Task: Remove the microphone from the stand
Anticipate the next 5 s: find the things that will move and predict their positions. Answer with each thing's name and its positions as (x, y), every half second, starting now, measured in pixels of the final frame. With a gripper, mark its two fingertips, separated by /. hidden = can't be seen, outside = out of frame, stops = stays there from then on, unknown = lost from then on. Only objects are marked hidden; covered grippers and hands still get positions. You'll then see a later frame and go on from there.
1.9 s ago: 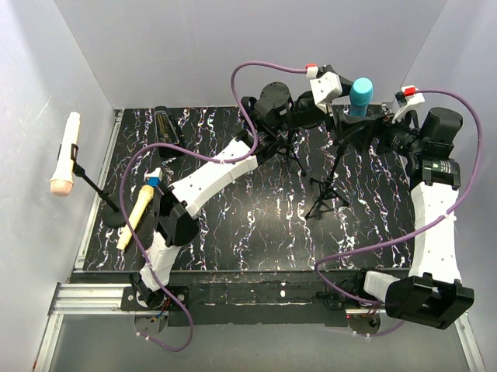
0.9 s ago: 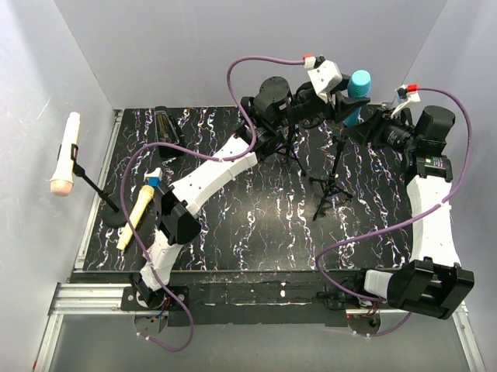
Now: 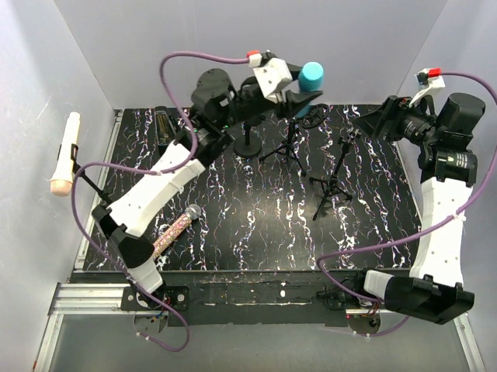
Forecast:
blue microphone: (308, 88) (207, 159) (158, 196) (157, 209) (159, 216) stops
black tripod stand with clip: (335, 175) (335, 175) (335, 175) (335, 175) (335, 175) (335, 175) (331, 176) (304, 182) (260, 184) (246, 183) (245, 183)
robot's left gripper: (314, 71)/(322, 88) (208, 152)/(215, 163) (157, 187)/(167, 192) (157, 203)/(167, 207) (161, 188)/(179, 193) (205, 145)/(223, 161) (215, 148)/(230, 166) (220, 142)/(232, 164) (225, 142)/(236, 166) (229, 146)/(239, 169) (233, 149)/(242, 172)
robot's right gripper: (354, 119)/(374, 116) (360, 125)/(384, 119) (357, 129)/(380, 120) (356, 133)/(378, 124) (355, 142)/(377, 135) (338, 139)/(360, 135) (334, 143)/(349, 142) (304, 163)/(308, 151) (262, 173)/(257, 158) (261, 179)/(256, 160) (278, 173)/(278, 151)

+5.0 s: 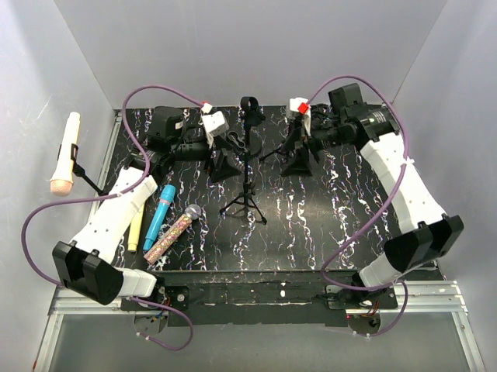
black tripod stand with clip: (245, 183) (245, 183) (245, 180) (246, 175) (245, 172) (243, 171) (239, 172) (245, 175) stops
robot's left gripper: (233, 149)/(242, 172) (245, 154)/(251, 165) (252, 156)/(255, 160) (248, 148)/(252, 150) (242, 145)/(246, 146) (238, 143)/(242, 144) (232, 144)/(236, 145) (230, 150)/(231, 151) stops
robot's right gripper: (279, 174)/(279, 152) (284, 190)/(289, 172) (274, 184)/(282, 176) (257, 176)/(264, 175) (249, 173)/(254, 173) (246, 174)/(249, 174) (243, 173)/(243, 172) (248, 179)/(248, 174) (255, 184)/(258, 168) (254, 180)/(262, 173) (248, 181)/(253, 179)

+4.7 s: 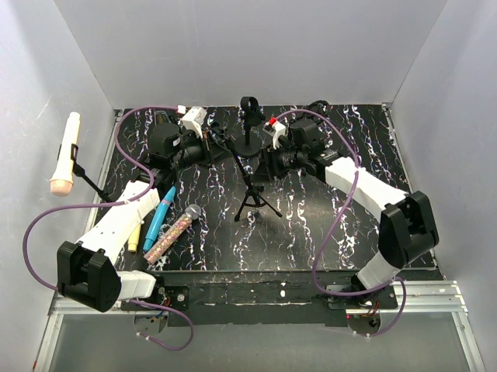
black tripod stand with clip: (245, 175) (245, 176) (245, 177) (245, 177) (245, 177) (243, 176) (242, 170) (242, 173) (242, 178) (242, 177) (234, 166)
robot's left gripper: (231, 153)/(232, 153) (231, 153)/(232, 154) (233, 156)/(234, 157) (233, 156)/(234, 156) (233, 156)/(234, 156) (232, 156)/(233, 156) (232, 154)/(233, 154) (232, 153)/(233, 154) (224, 153)/(240, 165) (236, 164)/(247, 170) (235, 152)/(239, 155)
robot's right gripper: (250, 180)/(257, 175) (249, 180)/(249, 179) (257, 197)/(258, 177) (253, 184)/(263, 171) (255, 194)/(264, 186) (257, 187)/(267, 176) (250, 184)/(261, 177) (245, 177)/(255, 171) (263, 197)/(272, 187) (289, 208)/(300, 192) (301, 205)/(313, 191)

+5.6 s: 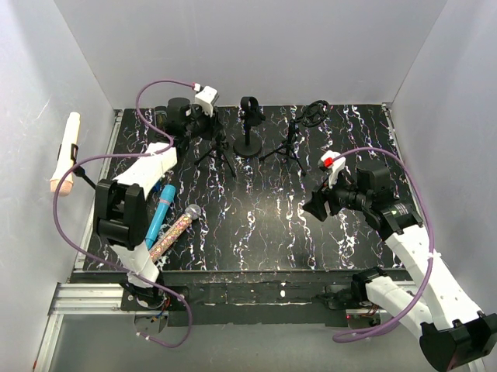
peach microphone: (66, 155) (66, 155) hidden (66, 155) hidden hidden hidden hidden hidden (109, 109) (171, 119)
tall black round-base stand: (102, 191) (102, 191) (102, 191) (102, 191) (102, 191) (102, 191) (102, 191) (102, 191) (97, 172) (134, 152) (210, 173)
robot's left gripper: (216, 123)/(221, 126) (195, 91)/(219, 105) (69, 92)/(116, 106) (66, 130)/(106, 145) (44, 142)/(86, 152) (48, 157)/(86, 158) (59, 148)/(80, 147) (63, 147)/(82, 147) (58, 137)/(75, 137) (89, 104)/(104, 108) (175, 97)/(182, 106)
robot's right gripper: (303, 206)/(316, 192) (302, 206)/(315, 193) (293, 192)/(305, 181) (299, 198)/(310, 184) (293, 191)/(303, 178) (292, 188)/(301, 177) (293, 192)/(302, 181) (295, 197)/(304, 186) (296, 199)/(305, 188) (300, 203)/(309, 191) (311, 211)/(320, 197)

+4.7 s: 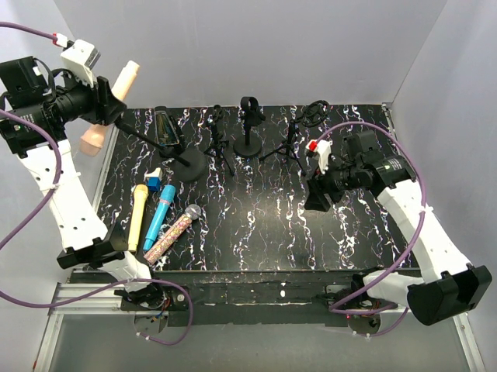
peach microphone: (109, 109) (211, 125) (246, 145) (258, 155) (259, 161) (259, 161) (257, 161) (258, 161) (259, 154) (255, 149) (253, 137)
tall black round-base stand: (162, 147) (242, 190) (249, 196) (253, 200) (255, 202) (255, 202) (255, 202) (255, 202) (257, 200) (260, 197) (242, 186)
robot's left gripper: (113, 99)/(125, 104) (221, 116)/(224, 127) (260, 143)/(262, 156) (267, 145)/(270, 167) (265, 142)/(270, 174) (256, 130)/(265, 164) (235, 140)/(244, 175) (240, 153)/(245, 174) (242, 159)/(247, 170) (240, 157)/(249, 166) (244, 136)/(253, 144)
robot's right gripper: (304, 206)/(313, 193) (315, 215)/(322, 199) (315, 232)/(322, 213) (304, 225)/(310, 205) (301, 195)/(307, 172) (299, 169)/(306, 141) (279, 167)/(282, 139) (308, 192)/(322, 170) (271, 193)/(280, 175) (248, 183)/(255, 168) (253, 182)/(253, 182)

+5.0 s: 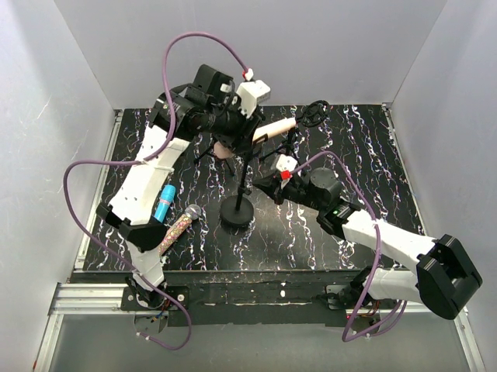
blue microphone: (159, 217) (159, 217) (159, 217) (159, 217) (159, 217) (159, 217) (159, 217) (159, 217) (159, 217) (158, 217) (148, 215)
peach microphone: (254, 137) (248, 140) (244, 139) (240, 138) (240, 140) (245, 138) (231, 126) (189, 127) hidden hidden (185, 193)
tall black round-base stand: (242, 186) (232, 186) (239, 182) (246, 177) (250, 177) stops
glittery microphone with silver head: (173, 233) (173, 233) (173, 233) (173, 233) (173, 233) (173, 233) (173, 233) (173, 233) (173, 233) (175, 235) (187, 248)
robot's left gripper: (243, 140)/(251, 148) (239, 141)/(247, 148) (235, 134)/(245, 140) (230, 137)/(239, 143) (226, 147)/(234, 154) (232, 150)/(241, 159) (231, 110)/(240, 121) (204, 104)/(214, 117) (178, 132)/(186, 146) (178, 169)/(181, 181) (183, 191)/(183, 192)
robot's right gripper: (253, 181)/(253, 181) (240, 179)/(252, 160) (231, 174)/(240, 164) (239, 167)/(239, 167) (243, 171)/(243, 171) (247, 169)/(247, 169) (249, 168)/(249, 168) (250, 171)/(253, 166) (258, 183)/(270, 166) (272, 182)/(286, 165) (282, 187)/(297, 170)

